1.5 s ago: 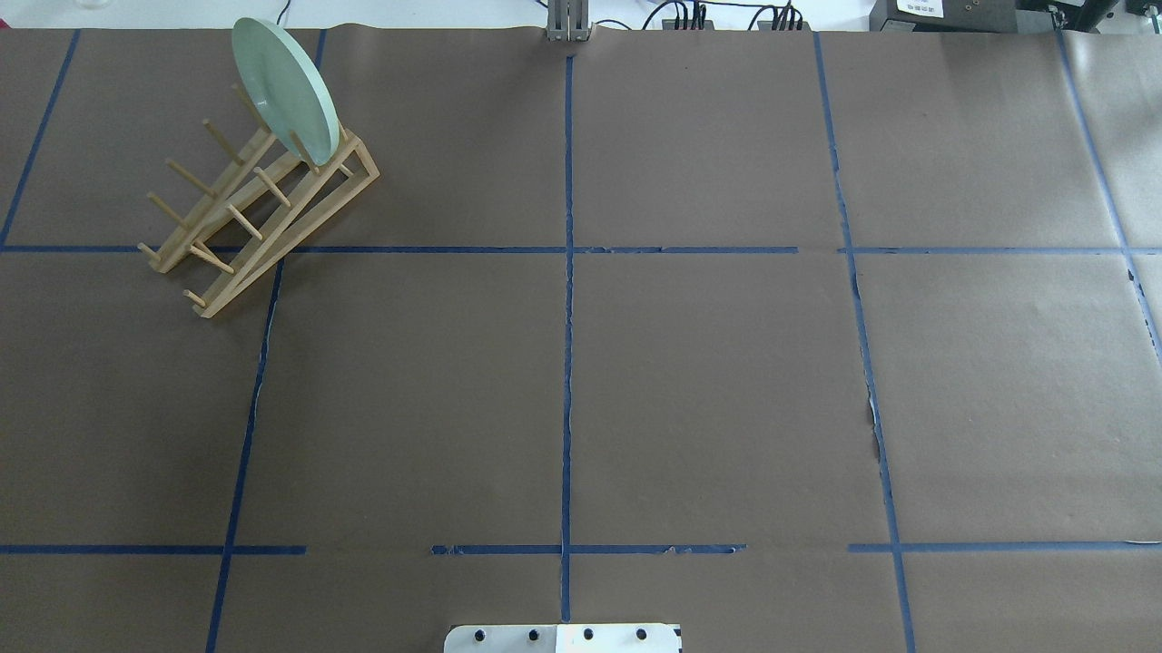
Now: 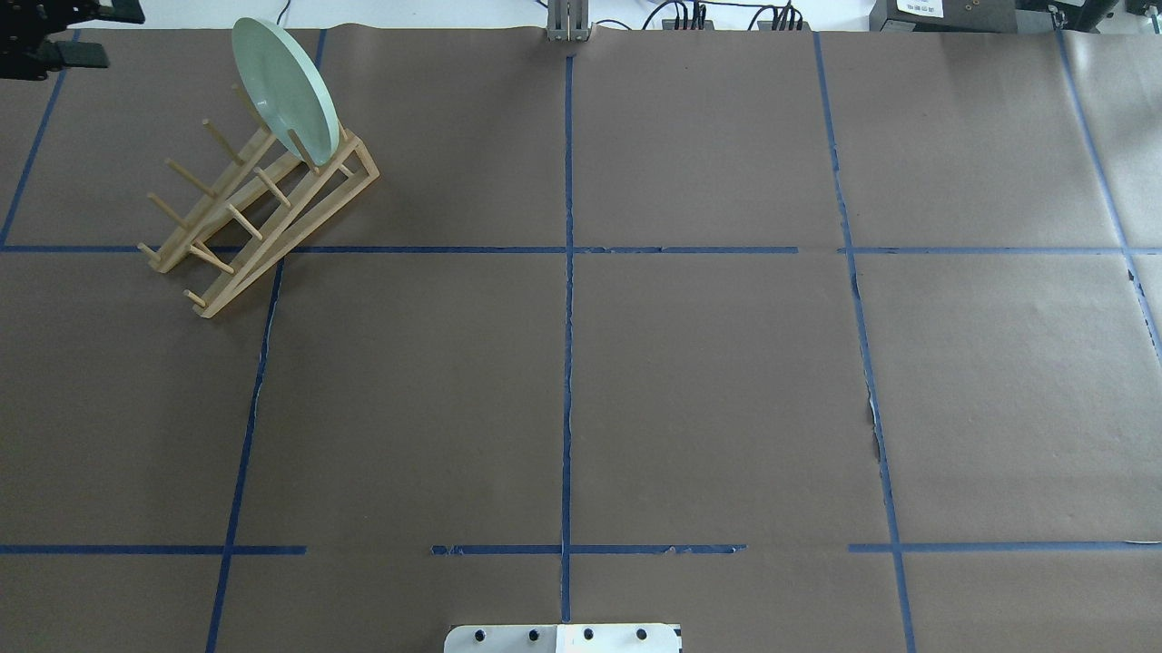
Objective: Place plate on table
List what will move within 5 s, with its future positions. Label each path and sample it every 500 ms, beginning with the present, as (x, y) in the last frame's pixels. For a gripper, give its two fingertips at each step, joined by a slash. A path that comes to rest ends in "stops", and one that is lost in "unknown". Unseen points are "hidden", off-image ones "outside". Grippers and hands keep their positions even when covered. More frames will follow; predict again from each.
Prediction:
pale green plate: (287, 91) (287, 91) (287, 91) (287, 91) (287, 91) (287, 91) (287, 91) (287, 91) (287, 90) (276, 74) (261, 26)
robot's left gripper: (108, 56)/(142, 17) (264, 83)/(285, 21) (265, 94)/(284, 34) (239, 51)/outside (248, 46)/outside (260, 37)/outside (266, 27)/(271, 8) (269, 29)/(274, 11) (276, 36)/(281, 21) (270, 7)/(270, 6) outside

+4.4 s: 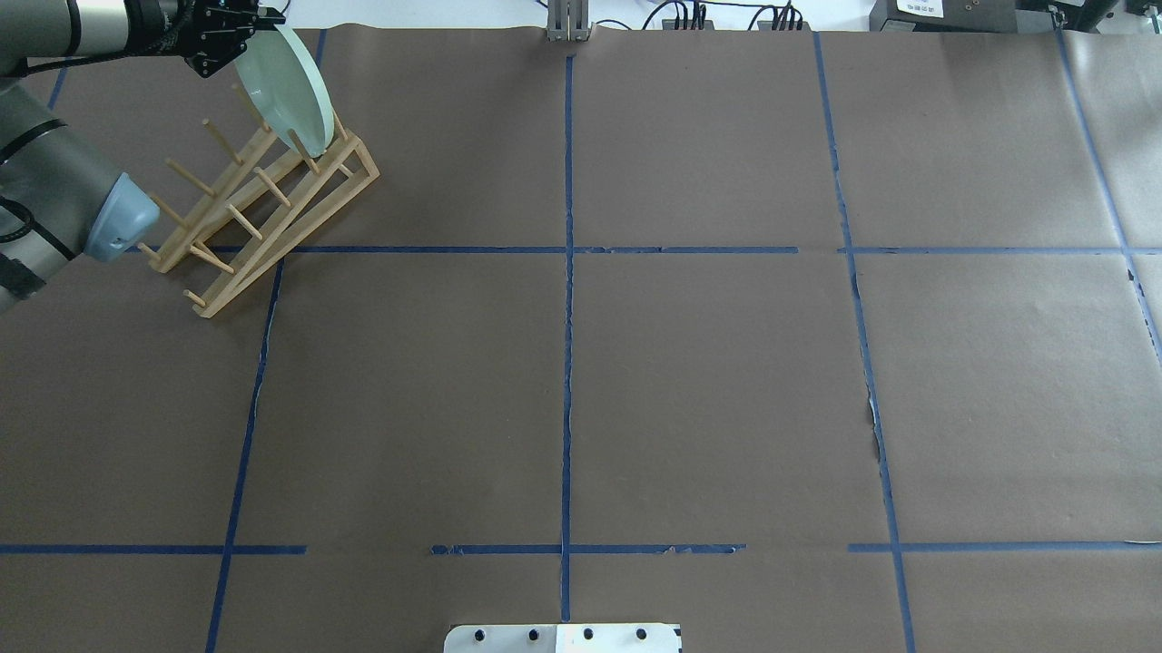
pale green plate: (281, 83) (257, 34) (334, 70) (385, 220) (383, 311) (391, 341) (399, 372) stops
robot's left gripper: (276, 19)/(276, 18) outside outside (425, 173)/(426, 172) (422, 290)/(423, 289) (435, 331)/(437, 330) (422, 337)/(469, 318) (345, 262)/(422, 253) (73, 145)/(158, 155) outside outside

